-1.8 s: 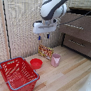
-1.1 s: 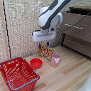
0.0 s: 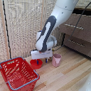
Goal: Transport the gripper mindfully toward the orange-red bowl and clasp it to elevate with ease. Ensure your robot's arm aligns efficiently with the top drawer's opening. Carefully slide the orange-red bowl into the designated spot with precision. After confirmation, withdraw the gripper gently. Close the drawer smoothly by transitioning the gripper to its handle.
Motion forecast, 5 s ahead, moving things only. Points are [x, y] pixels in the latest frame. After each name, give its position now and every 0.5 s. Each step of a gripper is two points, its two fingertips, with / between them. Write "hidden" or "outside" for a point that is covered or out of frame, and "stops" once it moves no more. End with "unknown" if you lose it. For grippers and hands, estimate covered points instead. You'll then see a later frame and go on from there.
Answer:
orange-red bowl: [36, 64] [36, 62] [36, 61] [37, 57] [38, 46] [40, 35] [42, 24] [49, 14] [57, 5] [65, 1] [73, 1]
gripper: [47, 62]/[39, 63] [46, 63]/[39, 65] [43, 64]/[42, 64] [43, 56]/[43, 56] [45, 45]/[45, 45] [47, 35]/[47, 35] [49, 24]/[48, 24] [56, 17]/[55, 17] [64, 8]/[63, 8] [72, 1]/[72, 1] [81, 1]/[81, 1]

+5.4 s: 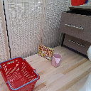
orange-red bowl: [78, 1] [83, 6] [81, 12] hidden hidden hidden hidden hidden hidden hidden hidden
gripper: [86, 2]/[86, 2] [90, 7]/[90, 7] [90, 11]/[89, 10] outside/[84, 10] [90, 9]/[80, 8] [90, 4]/[79, 4] outside/[78, 1] outside/[78, 1] [86, 1]/[75, 5] [78, 9]/[68, 13] [73, 12]/[63, 17]

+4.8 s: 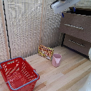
brown drawer with metal handle: [76, 26] [76, 26] [76, 26] [76, 26] [76, 26] [76, 26] [76, 26] [76, 25] [77, 25] [77, 25] [78, 24]
gripper: [74, 11]/[64, 16] [73, 12]/[64, 18] [74, 12]/[66, 19] [71, 17]/[65, 25] [70, 22]/[64, 30] [68, 28]/[65, 36] [71, 24]/[67, 32] [75, 24]/[71, 32] [77, 25]/[74, 33] [77, 25]/[75, 31] [77, 26]/[77, 27]

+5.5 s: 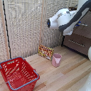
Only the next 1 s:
brown drawer with metal handle: [79, 23] [80, 23] [81, 22]
gripper: [80, 23]/[79, 24] [83, 22]/[83, 23] [87, 22]/[87, 23]

